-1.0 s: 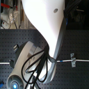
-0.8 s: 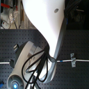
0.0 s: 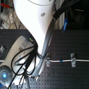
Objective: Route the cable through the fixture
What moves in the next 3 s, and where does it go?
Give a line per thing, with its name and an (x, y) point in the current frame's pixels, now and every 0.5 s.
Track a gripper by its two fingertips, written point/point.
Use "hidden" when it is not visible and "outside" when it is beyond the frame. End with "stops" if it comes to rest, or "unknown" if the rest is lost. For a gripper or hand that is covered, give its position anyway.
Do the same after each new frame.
white cable with tape marks: (44, 60) (44, 60) (43, 60) (43, 61) (43, 61) stops
robot gripper: (26, 61)/(27, 60) (22, 63)/(23, 61) (23, 68)/(24, 66) (24, 69)/(25, 67) (24, 70)/(25, 68) (24, 71)/(25, 69) (24, 71)/(25, 70)

